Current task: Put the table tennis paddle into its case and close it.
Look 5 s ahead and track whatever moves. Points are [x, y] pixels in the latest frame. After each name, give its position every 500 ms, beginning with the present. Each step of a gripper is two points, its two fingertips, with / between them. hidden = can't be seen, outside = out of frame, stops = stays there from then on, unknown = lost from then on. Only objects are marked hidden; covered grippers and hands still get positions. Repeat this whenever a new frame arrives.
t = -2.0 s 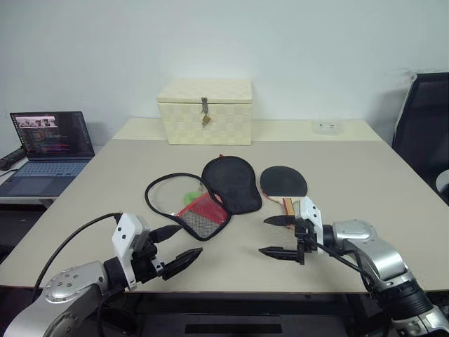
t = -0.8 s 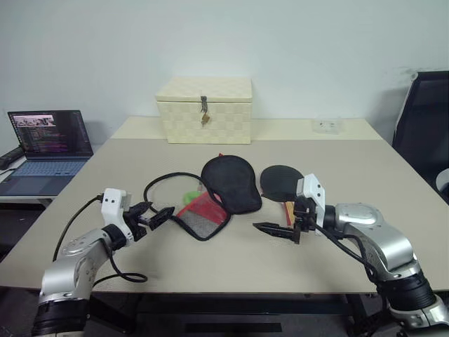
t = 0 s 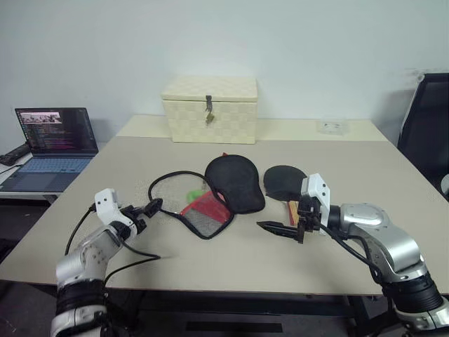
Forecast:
black and red paddle case: [210, 194] [209, 194] [213, 193] [205, 189] [203, 187] [200, 190] [201, 190] [197, 190] [195, 190] [182, 193] [188, 188]
green ring zipper pull: [198, 198] [196, 198] [196, 198] hidden hidden [192, 193] [193, 193] [189, 194] [187, 194] hidden hidden
left gripper: [156, 201]/[162, 200] [166, 193]/[172, 192] [167, 183]/[170, 183] [158, 178]/[161, 178] [152, 178]/[156, 178] [123, 190]/[130, 189] [116, 171]/[140, 172] [145, 166]/[166, 171] [156, 176]/[173, 184] [157, 178]/[175, 185] [164, 173]/[182, 183]
right gripper: [267, 194]/[256, 223] [268, 194]/[258, 223] [270, 194]/[260, 222] [271, 195]/[262, 223] [271, 195]/[262, 223] [268, 192]/[258, 220] [254, 176]/[236, 189] [236, 176]/[229, 186] [234, 188]/[229, 197] [230, 197]/[228, 200] [239, 183]/[237, 187]

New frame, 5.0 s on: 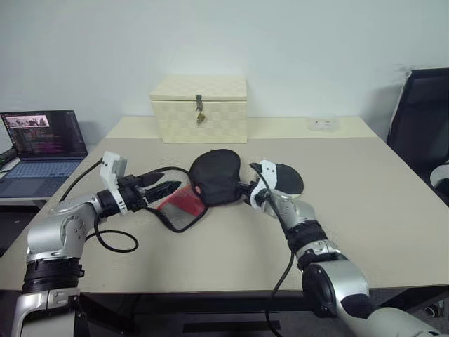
table tennis paddle: [281, 186] [280, 186] [280, 186] [279, 186] [279, 186] [276, 186] [297, 173] [264, 157] [242, 174] [243, 178] [243, 183]
black and red paddle case: [188, 188] [198, 191] [207, 194] [215, 196] [215, 196] [218, 196] [219, 195] [213, 196] stops
left gripper: [164, 173]/[182, 183] [167, 172]/[185, 181] [171, 170]/[188, 180] [173, 169]/[189, 179] [174, 169]/[190, 180] [173, 171]/[189, 182] [173, 172]/[189, 183] [172, 173]/[188, 183] [171, 173]/[187, 184] [171, 173]/[187, 184] [168, 176]/[185, 186]
right gripper: [239, 183]/[237, 187] [254, 181]/[246, 189] [269, 178]/[255, 190] [288, 182]/[272, 198] [283, 191]/[274, 204] [283, 199]/[280, 206] [303, 190]/[298, 193] [274, 177]/[268, 180] [251, 191]/[245, 195] [249, 193]/[243, 197] [230, 163]/[214, 179]

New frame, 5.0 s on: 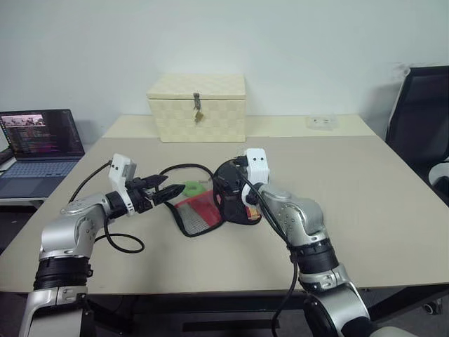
table tennis paddle: [243, 183] [245, 183] [250, 183] [246, 183] [246, 183] [246, 183] [239, 183] [232, 184] [231, 187] [217, 212] [215, 224]
black and red paddle case: [215, 196] [215, 195] [227, 188] [243, 190] [243, 190] [243, 190] [236, 190] [230, 190] [230, 194] [214, 221] [212, 236]
green ring zipper pull: [194, 189] [195, 189] [200, 189] [197, 189] [197, 189] [197, 189] [191, 190] [185, 192] [186, 191] [179, 195] [178, 198]
left gripper: [168, 176]/[185, 186] [153, 203]/[157, 206] [190, 182]/[193, 185] [230, 170]/[234, 172] [197, 185]/[201, 187] [186, 185]/[189, 187] [183, 188]/[187, 190] [180, 192]/[184, 194] [171, 212]/[174, 214] [176, 227]/[179, 230] [180, 229]/[183, 232]
right gripper: [230, 163]/[214, 179] [263, 178]/[249, 200] [274, 179]/[260, 201] [287, 171]/[271, 187] [279, 188]/[261, 195] [265, 184]/[253, 194] [254, 189]/[246, 198] [243, 194]/[238, 201] [241, 199]/[236, 204] [225, 227]/[221, 232] [226, 241]/[222, 245]

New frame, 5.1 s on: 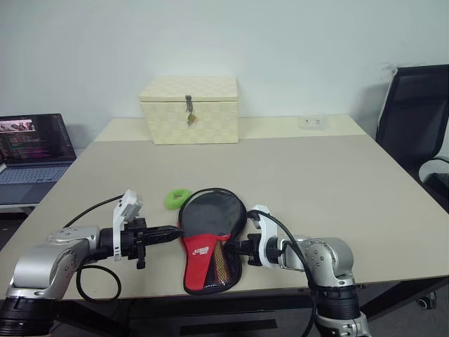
table tennis paddle: [215, 225] [217, 225] [222, 227] [217, 230] [219, 229] [222, 229] [221, 229] [222, 229] [224, 229] [228, 229] [229, 230]
black and red paddle case: [213, 239] [216, 239] [220, 242] [215, 244] [218, 244] [220, 243] [218, 244] [220, 244] [222, 244] [225, 244] [226, 246]
green ring zipper pull: [178, 199] [179, 199] [180, 199] [180, 199] [184, 198] [188, 197] [186, 198] [184, 199] [203, 190] [234, 176] [282, 192]
left gripper: [181, 229]/[184, 232] [180, 227]/[184, 231] [180, 227]/[183, 230] [176, 224]/[180, 226] [172, 207]/[182, 211] [166, 186]/[187, 192] [181, 194]/[197, 200] [187, 197]/[190, 199] [203, 188]/[206, 190] [234, 175]/[237, 178] [280, 190]/[283, 193]
right gripper: [227, 242]/[223, 246] [232, 242]/[228, 246] [239, 243]/[235, 246] [246, 225]/[229, 247] [231, 219]/[215, 242] [215, 218]/[200, 242] [218, 217]/[203, 239] [212, 216]/[201, 234] [219, 223]/[210, 238] [226, 229]/[219, 243] [229, 232]/[221, 245]

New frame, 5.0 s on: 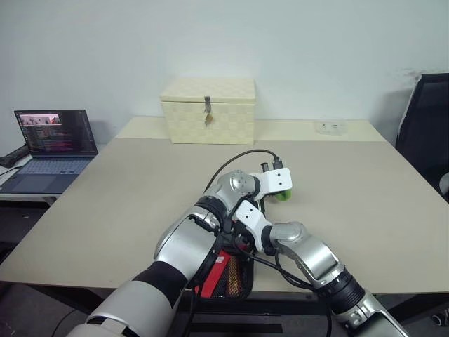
table tennis paddle: [229, 230] [224, 231] [225, 231] [226, 230] [227, 231] [227, 231] [233, 231] [238, 232] [241, 238] [233, 239] [229, 239]
black and red paddle case: [226, 246] [221, 246] [222, 246] [223, 245] [223, 245] [224, 246] [229, 246] [234, 247] [236, 254] [227, 256] [223, 257]
green ring zipper pull: [282, 192] [268, 203] [266, 200] [266, 200] [265, 201] [264, 201] [280, 215] [287, 260] [284, 297] [270, 305] [263, 307]
left gripper: [280, 190]/[283, 193] [265, 201]/[271, 208] [244, 175]/[256, 189] [238, 180]/[247, 196] [236, 197]/[243, 211] [234, 213]/[240, 227] [241, 214]/[247, 228] [246, 214]/[252, 228] [251, 213]/[257, 227] [238, 214]/[243, 228] [215, 219]/[219, 234]
right gripper: [229, 232]/[221, 245] [221, 231]/[213, 245] [224, 221]/[212, 240] [234, 211]/[224, 229] [248, 207]/[242, 218] [262, 202]/[260, 206] [280, 216]/[278, 220] [290, 260]/[287, 266] [285, 294]/[280, 304] [272, 249]/[268, 259] [263, 214]/[259, 222]

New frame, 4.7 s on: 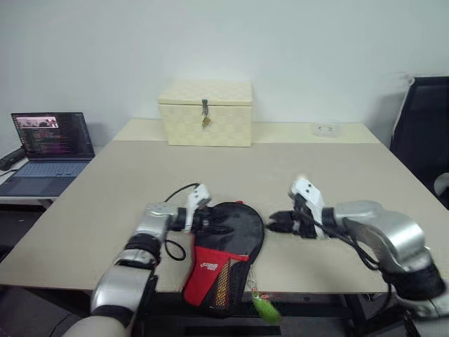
table tennis paddle: [229, 239] [229, 239] [227, 237] [226, 225] [227, 221] [230, 223] [228, 224] [227, 224] [228, 225] [232, 225] [232, 225]
black and red paddle case: [223, 257] [224, 257] [222, 254] [223, 241] [224, 237] [228, 237] [226, 238] [225, 239] [227, 240] [231, 240] [232, 240]
green ring zipper pull: [266, 308] [262, 306] [258, 304] [269, 276] [273, 257] [276, 258] [273, 258] [272, 258] [279, 257] [290, 269] [282, 302]
left gripper: [229, 216]/[234, 230] [205, 221]/[210, 238] [196, 223]/[201, 240] [194, 222]/[200, 239] [197, 223]/[203, 240] [211, 215]/[218, 234] [230, 219]/[233, 237] [234, 220]/[236, 239] [234, 222]/[236, 240] [236, 222]/[239, 240] [238, 222]/[240, 240]
right gripper: [269, 216]/[265, 226] [258, 213]/[255, 220] [252, 208]/[249, 213] [245, 193]/[243, 198] [241, 189]/[238, 196] [246, 162]/[231, 174] [278, 208]/[264, 229] [283, 235]/[269, 255] [284, 248]/[279, 258] [296, 266]/[292, 273] [292, 301]/[288, 308]

